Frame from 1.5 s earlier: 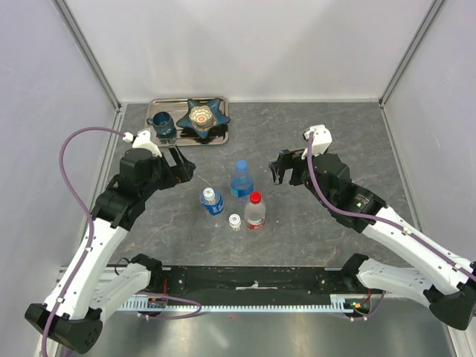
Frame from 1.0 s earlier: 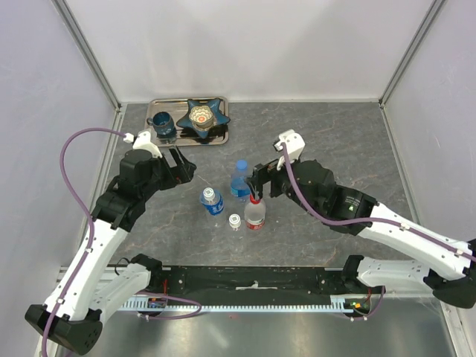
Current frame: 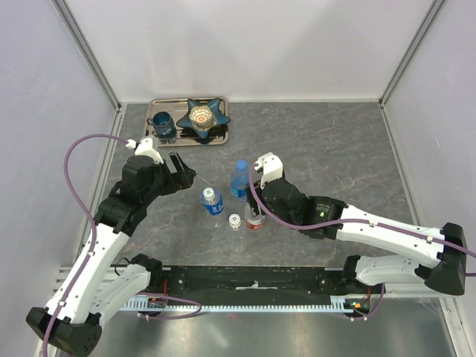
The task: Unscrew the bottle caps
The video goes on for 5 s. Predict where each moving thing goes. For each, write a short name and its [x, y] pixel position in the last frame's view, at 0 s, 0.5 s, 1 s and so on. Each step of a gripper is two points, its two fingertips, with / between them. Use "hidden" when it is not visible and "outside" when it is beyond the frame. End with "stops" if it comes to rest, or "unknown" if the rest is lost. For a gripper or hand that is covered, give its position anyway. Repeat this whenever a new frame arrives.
clear bottle with red label: [255, 212] [257, 184] [259, 156] [245, 144] [235, 142] [233, 144] [233, 145] [237, 144] [234, 144] [231, 145] [237, 151]
red bottle cap: [255, 197] [270, 167] [285, 137] [279, 115] [270, 107] [265, 106] [261, 106] [263, 105] [258, 104] [254, 104] [260, 112]
robot's left gripper: [171, 178]/[193, 172] [172, 179]/[194, 173] [173, 132]/[195, 128] [232, 113]/[234, 125] [234, 128]/[237, 145] [245, 142]/[249, 155] [245, 147]/[248, 156] [244, 138]/[255, 149] [236, 137]/[249, 147] [234, 138]/[248, 148] [242, 147]/[253, 159]
robot's right gripper: [248, 198]/[266, 188] [256, 195]/[265, 191] [275, 141]/[286, 139] [275, 111]/[280, 111] [261, 112]/[264, 110] [255, 113]/[258, 110] [253, 118]/[262, 110] [262, 93]/[276, 91] [254, 100]/[266, 101] [251, 104]/[258, 104] [257, 112]/[264, 112]

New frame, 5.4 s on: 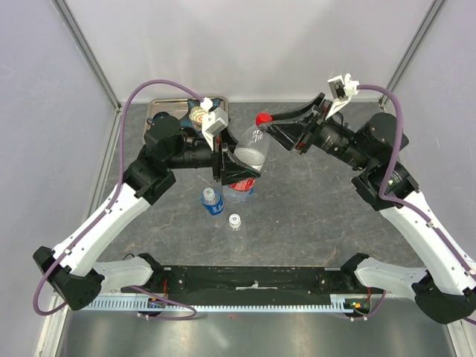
clear bottle with red label: [246, 161] [241, 172] [243, 159] [248, 155] [245, 152] [244, 151] [244, 151] [245, 152] [246, 157] [249, 167] [244, 177]
red bottle cap: [264, 120] [255, 133] [259, 119] [268, 120] [266, 117] [264, 116] [263, 117] [265, 117] [269, 122] [276, 132] [280, 148]
robot's left gripper: [259, 160]/[261, 174] [255, 175]/[250, 189] [254, 158]/[256, 172] [250, 149]/[261, 163] [244, 144]/[257, 157] [245, 144]/[257, 157] [245, 144]/[257, 157] [246, 145]/[258, 158] [246, 147]/[258, 160] [259, 163]/[263, 179] [256, 175]/[250, 189]
robot's right gripper: [261, 124]/[265, 118] [260, 141]/[261, 133] [262, 133]/[275, 112] [263, 103]/[281, 99] [262, 107]/[275, 106] [259, 112]/[267, 112] [258, 111]/[272, 111] [263, 109]/[270, 109] [264, 112]/[270, 111] [269, 127]/[274, 121] [272, 149]/[274, 138]

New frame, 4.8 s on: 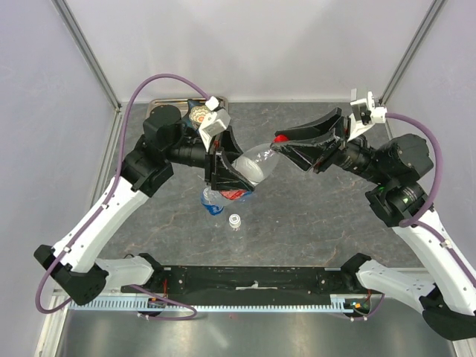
clear bottle with red label: [245, 173] [241, 184] [242, 171] [250, 162] [249, 153] [244, 148] [242, 147] [244, 152] [247, 163] [245, 179] [241, 186]
red bottle cap: [281, 142] [278, 159] [278, 141] [285, 129] [280, 117] [273, 109] [270, 109] [270, 113] [272, 123] [272, 144] [271, 159]
robot's left gripper: [257, 172]/[254, 186] [254, 184]/[245, 196] [255, 177]/[248, 190] [260, 158]/[262, 172] [255, 143]/[266, 156] [246, 139]/[259, 151] [245, 140]/[258, 152] [243, 143]/[256, 155] [265, 165]/[267, 180] [257, 181]/[250, 193] [254, 189]/[245, 201]
robot's right gripper: [272, 143]/[275, 133] [270, 164]/[270, 151] [268, 165]/[275, 134] [277, 115]/[298, 103] [274, 103]/[294, 102] [274, 104]/[284, 105] [270, 105]/[279, 106] [266, 110]/[272, 110] [270, 127]/[275, 120] [269, 148]/[270, 137] [270, 166]/[268, 153]

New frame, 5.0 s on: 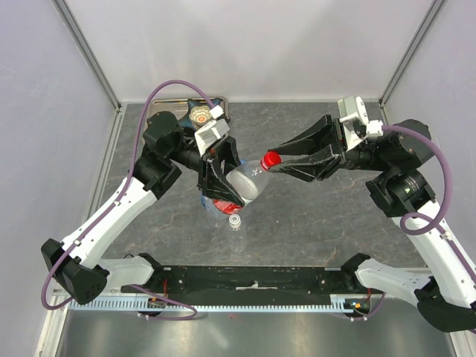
clear bottle with red label: [240, 187] [241, 184] [245, 166] [250, 151] [251, 141] [250, 138] [249, 140] [247, 154] [245, 167] [243, 161] [229, 157]
red bottle cap: [271, 160] [271, 156] [272, 132] [273, 113] [272, 104] [271, 102] [270, 104] [272, 116] [279, 139] [298, 130] hidden
robot's left gripper: [254, 189]/[245, 201] [254, 186]/[247, 198] [257, 173]/[254, 185] [259, 144]/[266, 156] [250, 133]/[262, 143] [247, 132]/[260, 141] [247, 133]/[259, 142] [252, 147]/[259, 158] [259, 173]/[255, 184] [255, 165]/[251, 176] [230, 143]/[235, 153]
robot's right gripper: [270, 166]/[269, 153] [269, 161]/[269, 148] [264, 162]/[270, 132] [272, 94]/[292, 89] [267, 93]/[286, 97] [269, 95]/[281, 97] [269, 96]/[276, 97] [268, 112]/[274, 108] [273, 139]/[276, 130] [285, 142]/[289, 133] [301, 158]/[309, 158]

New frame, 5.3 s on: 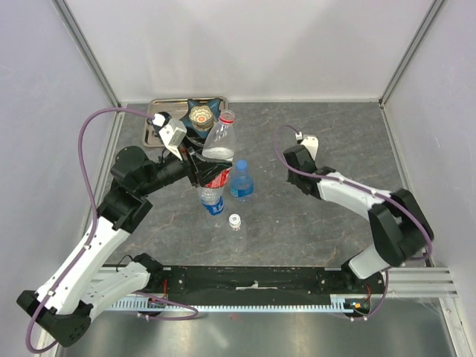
clear bottle with red label: [217, 157] [213, 160] [213, 161] [231, 157] [249, 153] [255, 159] [257, 160] [270, 144] [302, 123] [315, 121] [314, 119]
robot's left gripper: [225, 153]/[231, 161] [220, 156]/[227, 165] [221, 157]/[227, 166] [229, 154]/[235, 162] [257, 152]/[261, 161] [269, 159]/[272, 168] [268, 157]/[271, 166] [261, 149]/[271, 170] [200, 141]/[220, 165] [203, 163]/[223, 179] [203, 162]/[224, 177]
robot's right gripper: [295, 174]/[302, 175] [292, 169]/[299, 170] [288, 167]/[300, 170] [293, 120]/[309, 126] [276, 107]/[292, 106] [268, 120]/[281, 114] [277, 123]/[282, 120] [280, 122]/[286, 120] [321, 82]/[331, 85] [334, 91]/[343, 94] [325, 98]/[333, 101]

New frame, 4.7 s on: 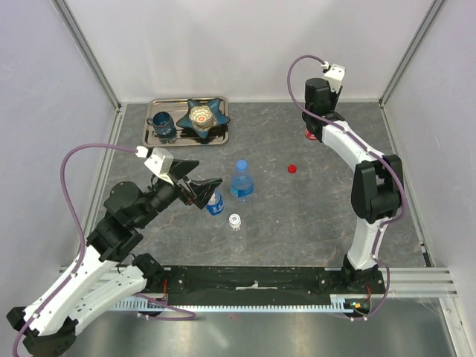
blue bottle with blue cap: [241, 181] [241, 181] [241, 181] [241, 181] [241, 181] [241, 181] [241, 181] [241, 181] [241, 181] [241, 181] [249, 162]
robot's left gripper: [201, 162]/[222, 177] [204, 163]/[225, 177] [206, 165]/[227, 179] [207, 167]/[227, 182] [207, 169]/[227, 184] [208, 169]/[227, 184] [208, 169]/[228, 184] [206, 169]/[226, 183] [187, 155]/[213, 162] [173, 157]/[199, 162] [176, 159]/[202, 164]
robot's right gripper: [326, 98]/[334, 100] [324, 98]/[332, 101] [321, 100]/[331, 103] [317, 103]/[330, 107] [315, 105]/[330, 110] [312, 106]/[330, 112] [310, 105]/[327, 110] [311, 97]/[335, 106] [230, 152]/[254, 144] [232, 171]/[252, 163] [244, 160]/[255, 157]

